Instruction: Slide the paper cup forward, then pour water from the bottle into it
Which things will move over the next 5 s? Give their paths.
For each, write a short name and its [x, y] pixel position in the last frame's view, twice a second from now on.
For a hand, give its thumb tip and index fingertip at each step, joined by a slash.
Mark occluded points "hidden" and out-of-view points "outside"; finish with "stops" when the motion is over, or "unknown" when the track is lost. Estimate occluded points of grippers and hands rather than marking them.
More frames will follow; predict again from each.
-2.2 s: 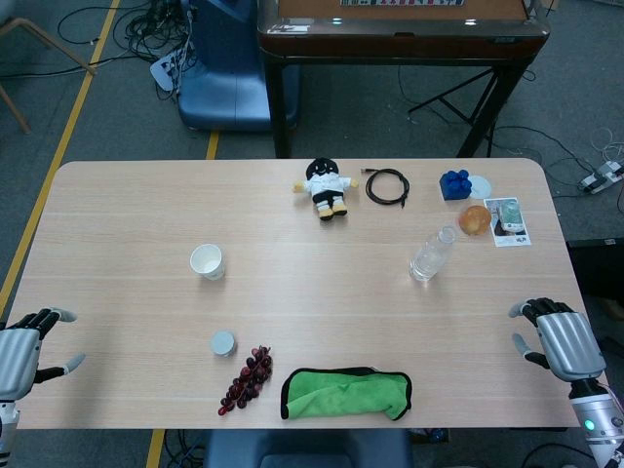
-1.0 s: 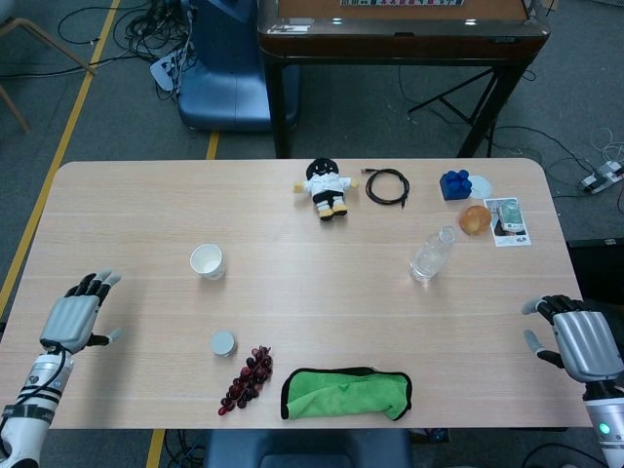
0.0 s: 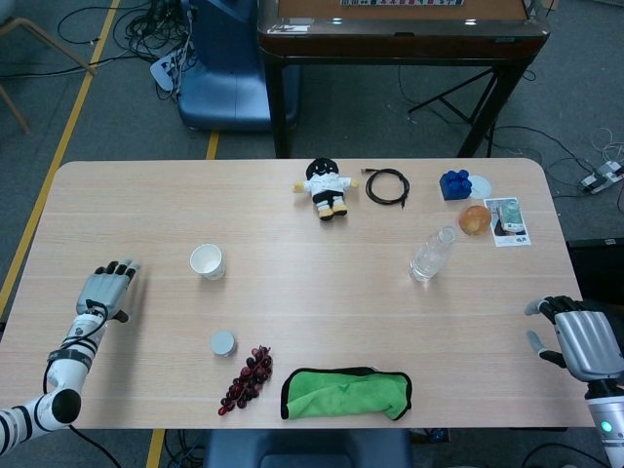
white paper cup: [208, 262] [208, 262] [211, 261] [223, 261] [241, 261] [257, 261] [274, 261] [292, 263] [309, 266] [324, 270] [338, 276]
left robot hand: [137, 313]/[139, 262] [155, 304]/[162, 257] [176, 301]/[186, 254] [191, 300]/[204, 253] [209, 298]/[223, 253] [225, 302]/[242, 256] [242, 304]/[260, 258] [258, 304]/[278, 260] [272, 306]/[294, 262] [285, 309]/[309, 266] [295, 312]/[321, 270]
right robot hand: [528, 331]/[526, 313] [529, 331]/[526, 313] [530, 331]/[527, 314] [531, 331]/[529, 314] [532, 331]/[529, 313] [533, 331]/[531, 314] [537, 331]/[534, 313] [543, 330]/[541, 312] [549, 329]/[547, 311] [554, 329]/[552, 311] [556, 330]/[554, 311]

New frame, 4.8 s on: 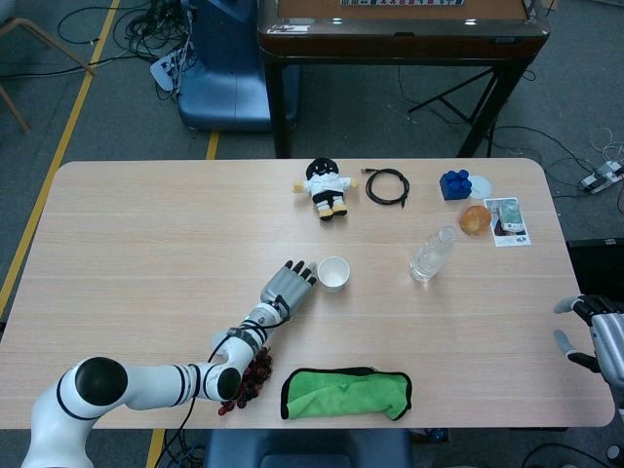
white paper cup: [333, 274] [344, 278] stops
left robot hand: [293, 311]/[318, 268] [298, 313]/[326, 274] [278, 309]/[302, 267] [205, 301]/[223, 253] [146, 323]/[159, 270] [112, 345]/[119, 289] [95, 353]/[97, 297] [95, 353]/[96, 298] stops
right robot hand: [556, 330]/[554, 311] [556, 330]/[554, 312] [552, 331]/[550, 313] [538, 331]/[536, 315] [519, 333]/[517, 318] [518, 320]/[518, 297] [512, 297]/[516, 260] [483, 277]/[489, 236] [455, 273]/[458, 232] [441, 272]/[442, 230] [431, 274]/[434, 232]

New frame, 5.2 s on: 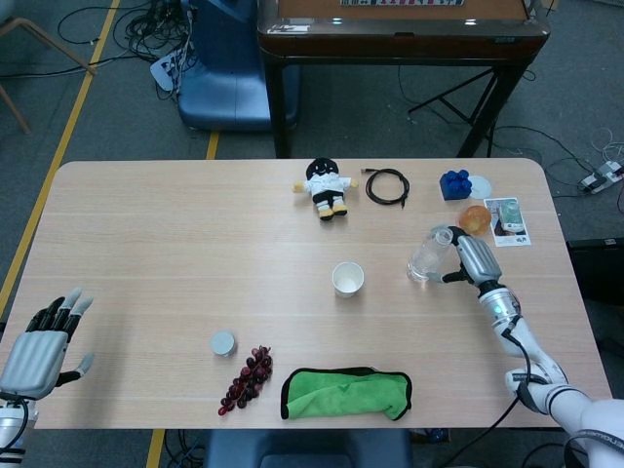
clear plastic water bottle: [429, 255] [421, 261] [415, 265] [414, 266] [413, 265] [411, 260] [409, 253] [401, 252] [389, 249] [389, 247] [394, 245]
right robot hand: [427, 275]/[431, 232] [418, 280]/[417, 238] [410, 284]/[408, 244] [405, 283]/[404, 247] [402, 281]/[404, 250] [399, 276]/[400, 244] [396, 270]/[395, 237] [394, 268]/[384, 237] [392, 266]/[377, 237] stops

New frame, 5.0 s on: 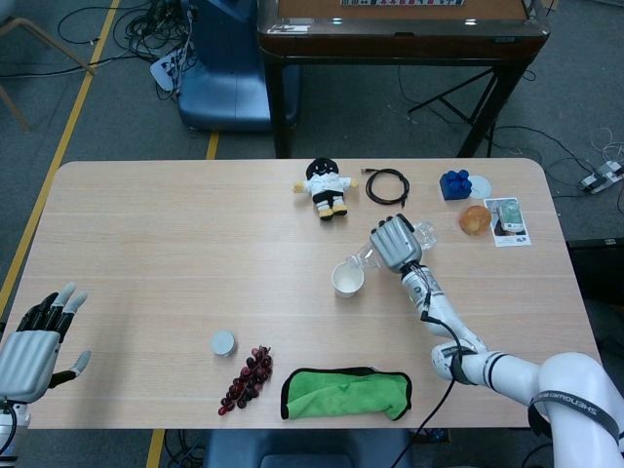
clear plastic water bottle: [394, 245] [398, 244] [401, 242] [401, 242] [397, 243] [394, 250] [386, 253] [389, 255] [394, 258] [396, 264] [395, 266]
right robot hand: [390, 263]/[373, 240] [392, 263]/[376, 240] [393, 262]/[376, 240] [392, 262]/[375, 240] [390, 263]/[373, 240] [391, 267]/[375, 240] [381, 270]/[371, 239] [378, 272]/[378, 238] [379, 274]/[386, 239] [382, 279]/[389, 245] [385, 283]/[388, 241]

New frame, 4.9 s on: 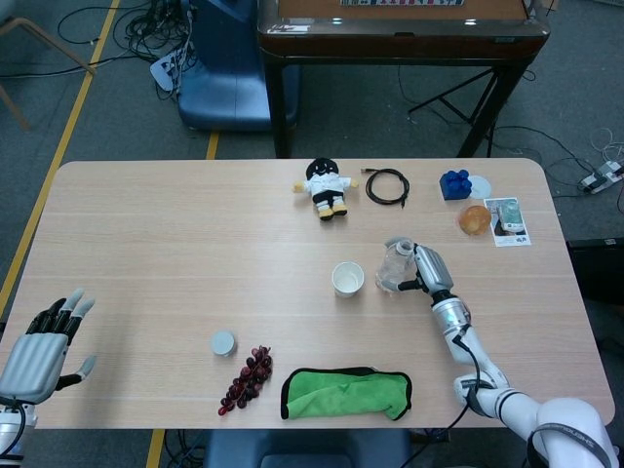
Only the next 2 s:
left robot hand: [95, 356]/[95, 300] [96, 357]/[97, 301] [94, 350]/[93, 294] [90, 339]/[84, 284] [85, 336]/[78, 282]
right robot hand: [382, 283]/[385, 244] [394, 284]/[399, 232] [433, 291]/[432, 234] [482, 308]/[481, 248] [500, 332]/[498, 271]

